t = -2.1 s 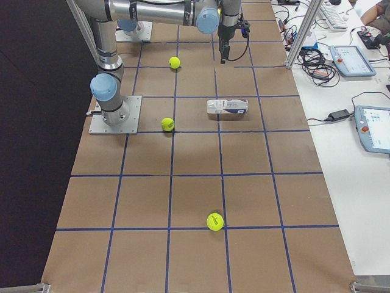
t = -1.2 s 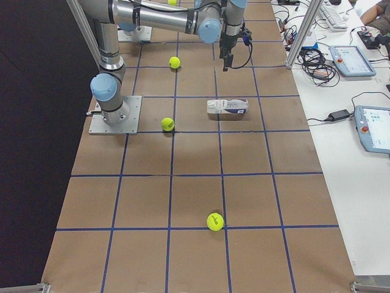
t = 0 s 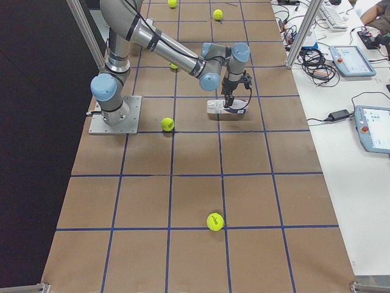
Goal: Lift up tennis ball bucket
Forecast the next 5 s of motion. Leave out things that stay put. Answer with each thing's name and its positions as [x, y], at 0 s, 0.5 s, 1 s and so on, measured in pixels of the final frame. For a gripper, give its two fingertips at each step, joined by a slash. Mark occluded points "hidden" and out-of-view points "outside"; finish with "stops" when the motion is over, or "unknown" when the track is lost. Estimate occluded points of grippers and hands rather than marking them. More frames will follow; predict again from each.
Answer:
clear tennis ball can with white label: [227, 107] [227, 107] [228, 107] [229, 106] [233, 88] [239, 63] [239, 60] stops
left gripper: [227, 108]/[229, 99] [228, 110]/[229, 101] [229, 112]/[229, 103] [231, 111]/[231, 103] [237, 91]/[234, 85] [245, 65]/[238, 60] [246, 61]/[237, 57] [246, 58]/[235, 56] [246, 54]/[233, 55] [249, 51]/[235, 51] [253, 47]/[236, 47]

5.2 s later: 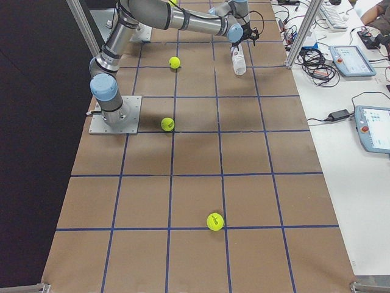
clear tennis ball can with white label: [238, 59] [238, 59] [238, 59] [238, 59] [238, 59] [238, 59] [238, 59] [241, 52] [243, 45] [243, 38] [240, 33]
left gripper: [254, 45]/[237, 46] [262, 46]/[243, 44] [251, 51]/[239, 47] [236, 57]/[232, 51] [223, 62]/[227, 54] stops
right gripper: outside outside outside outside [230, 38]/[243, 38] [231, 43]/[242, 43] [232, 47]/[242, 47] [235, 41]/[245, 41] [238, 35]/[249, 36] [239, 29]/[250, 30] [236, 24]/[247, 25]

